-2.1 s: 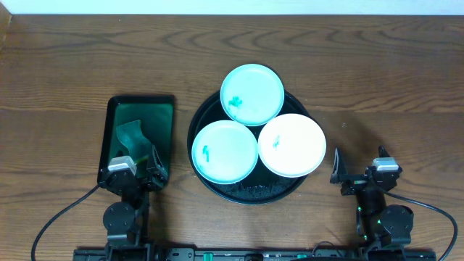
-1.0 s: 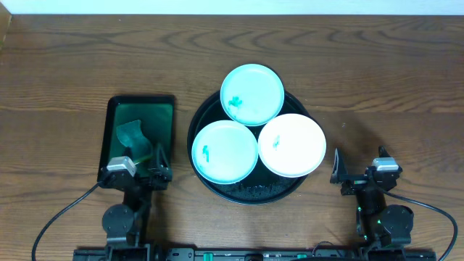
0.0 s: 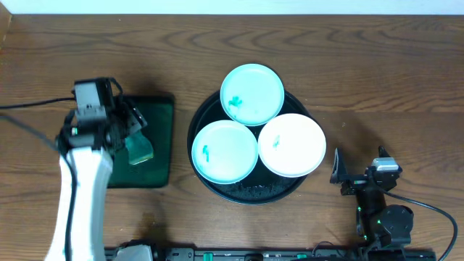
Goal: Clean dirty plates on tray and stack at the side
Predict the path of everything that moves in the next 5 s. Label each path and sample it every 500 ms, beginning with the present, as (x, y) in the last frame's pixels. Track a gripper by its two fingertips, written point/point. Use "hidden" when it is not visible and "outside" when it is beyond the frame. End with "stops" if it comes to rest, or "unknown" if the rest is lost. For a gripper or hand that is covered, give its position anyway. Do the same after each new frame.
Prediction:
green sponge: (136, 141) (136, 141) (136, 141) (136, 142) (135, 144) (134, 144) (129, 141) (126, 137) (129, 135) (136, 135) (145, 136)
robot's left gripper: (107, 128)/(135, 114) (127, 144)/(150, 134) (128, 143)/(147, 136) (132, 139)/(134, 139) (113, 125)/(130, 118) (128, 145)/(143, 140) (131, 140)/(133, 139) (130, 134)/(132, 133) (126, 130)/(129, 129) (127, 132)/(130, 131) (138, 132)/(140, 131)
robot's right gripper: (337, 149)/(377, 147) (337, 149)/(377, 147) (337, 149)/(377, 147) (337, 149)/(377, 147) (337, 149)/(377, 147) (337, 149)/(377, 147) (337, 149)/(377, 147) (336, 146)/(376, 141) (322, 140)/(359, 125) (270, 108)/(283, 102) (245, 133)/(255, 128)

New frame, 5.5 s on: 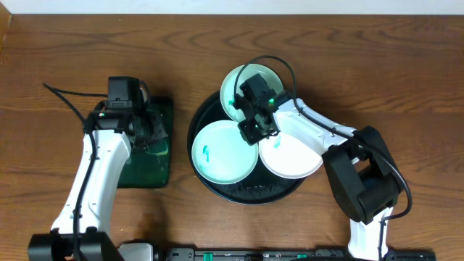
green sponge: (154, 136) (187, 139) (215, 151) (214, 151) (213, 153) (211, 150) (211, 137) (205, 143) (215, 136) (201, 143) (172, 127)
mint green plate: (252, 95) (252, 94) (253, 94) (254, 94) (254, 94) (255, 95) (260, 97) stops
white plate: (292, 146) (292, 147) (291, 148) (291, 149) (291, 149) (290, 151) (286, 158) (285, 160) stops
robot's left gripper: (154, 131)/(157, 130) (195, 135)/(197, 135) (213, 149)/(220, 148) (207, 150)/(220, 148) (210, 149)/(217, 148) (199, 150)/(201, 149) (219, 138)/(221, 138) (191, 139)/(193, 139) (216, 136)/(218, 136) (187, 142)/(189, 141) (165, 119)/(167, 119)

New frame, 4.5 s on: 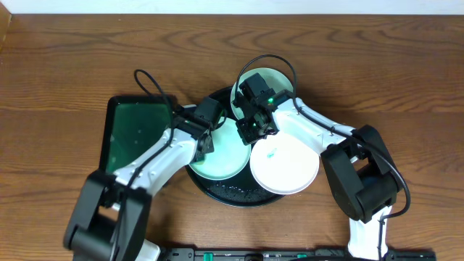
green sponge: (201, 143) (172, 127) (144, 127) (134, 130) (134, 131) (134, 132) (134, 133) (135, 133) (137, 133) (141, 131) (154, 125)
mint green plate: (219, 149) (220, 145) (220, 121) (216, 108) (222, 110) (306, 79) (348, 87) (343, 101) (341, 106) stops
mint green plate: (262, 99) (262, 99) (262, 99) (262, 99) (262, 99) (262, 99) (262, 99) (262, 99) (262, 99) (260, 102) (248, 119)
white plate: (284, 162) (284, 162) (284, 162) (284, 162) (284, 162) (284, 162) (284, 162) (284, 162) (284, 162) (284, 163) (282, 171)
robot's left gripper: (187, 142)/(189, 141) (165, 119)/(167, 119) (126, 125)/(127, 124) (122, 127)/(124, 126) (122, 127)/(124, 126) (122, 129)/(124, 128) (122, 129)/(124, 128) (123, 129)/(124, 128) (128, 128)/(129, 127) (130, 128)/(132, 127) (154, 121)/(156, 120)
robot's right gripper: (246, 135)/(246, 135) (246, 131)/(246, 131) (246, 97)/(246, 97) (223, 87)/(223, 87) (237, 91)/(237, 91) (339, 69)/(339, 69) (381, 95)/(381, 95) (361, 108)/(375, 114) (298, 68)/(321, 63) (284, 91)/(287, 90) (272, 106)/(272, 106)

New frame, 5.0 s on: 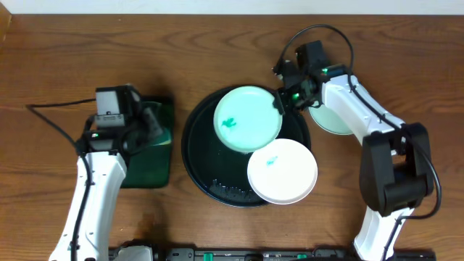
green sponge: (154, 125) (199, 128) (222, 130) (216, 130) (224, 122) (215, 127) (211, 124) (211, 124) (191, 124) (167, 117) (157, 120)
mint green plate: (248, 119) (225, 132) (226, 133) (225, 133) (224, 133) (225, 133) (225, 133) (225, 134) (226, 134) (233, 128) (246, 116)
robot's left gripper: (154, 121)/(156, 120) (201, 124)/(203, 124) (219, 128)/(221, 128) (195, 125)/(197, 125) (229, 119)/(230, 119) (201, 124)/(203, 124) (197, 116)/(199, 116) (216, 119)/(218, 119) (187, 114)/(189, 114) (142, 110)/(144, 110) (130, 119)/(132, 118)
robot's right gripper: (272, 106)/(272, 106) (250, 115)/(250, 115) (250, 120)/(250, 120) (250, 120)/(250, 120) (250, 121)/(250, 121) (250, 121)/(250, 121) (250, 122)/(250, 122) (250, 122)/(250, 122) (249, 121)/(249, 121) (256, 96)/(256, 96) (232, 81)/(232, 81)

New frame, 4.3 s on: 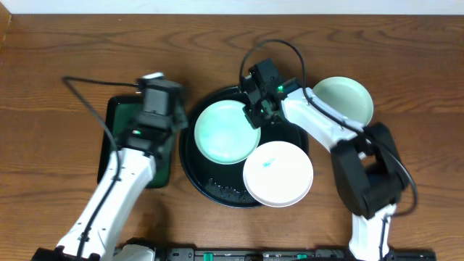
green sponge: (171, 116) (161, 119) (151, 121) (141, 124) (141, 124) (141, 124) (141, 124) (141, 124) (141, 124) (142, 124) (150, 120)
mint green plate: (228, 133) (240, 121) (253, 108) (266, 96) (331, 93) (345, 99) (342, 103) stops
white plate: (278, 174) (278, 174) (278, 174) (278, 174) (278, 174) (278, 174) (278, 174) (278, 174) (278, 174) (266, 166) (251, 149)
robot's left gripper: (162, 106)/(164, 106) (130, 118)/(132, 117) (131, 119)/(133, 118) (131, 119)/(133, 118) (131, 119)/(133, 118) (131, 119)/(133, 118) (131, 120)/(133, 119) (131, 120)/(133, 119) (131, 121)/(133, 120) (131, 121)/(133, 120) (145, 116)/(147, 115)
robot's right gripper: (253, 115)/(253, 115) (245, 83)/(245, 83) (225, 85)/(225, 85) (293, 75)/(293, 75) (380, 87)/(380, 87) (369, 99)/(379, 101) (328, 114)/(360, 121) (309, 165)/(344, 180) (294, 182)/(315, 194) (297, 185)/(297, 185) (279, 152)/(279, 152)

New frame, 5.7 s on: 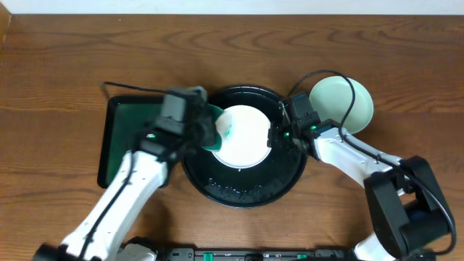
green sponge: (210, 128) (233, 130) (225, 124) (231, 132) (237, 139) (237, 142) (235, 140) (223, 131) (174, 123) (143, 144) (141, 149)
white plate: (241, 137) (239, 141) (238, 142) (239, 146) (239, 149) (238, 151) (237, 150) (236, 148) (243, 130) (247, 118) (247, 103)
robot's left gripper: (212, 124)/(213, 125) (232, 125)/(234, 125) (212, 117)/(213, 117) (238, 125)/(240, 126) (225, 150)/(226, 151) (232, 137)/(234, 138) (233, 151)/(235, 151) (210, 126)/(212, 127) (157, 121)/(159, 120) (130, 145)/(146, 137) (114, 132)/(140, 119)
robot's right gripper: (271, 138)/(271, 138) (268, 140)/(268, 140) (267, 142)/(267, 142) (267, 143)/(267, 143) (267, 145)/(267, 145) (266, 146)/(266, 146) (265, 146)/(265, 146) (264, 146)/(264, 146) (275, 113)/(275, 113) (261, 98)/(261, 98) (249, 84)/(249, 84)

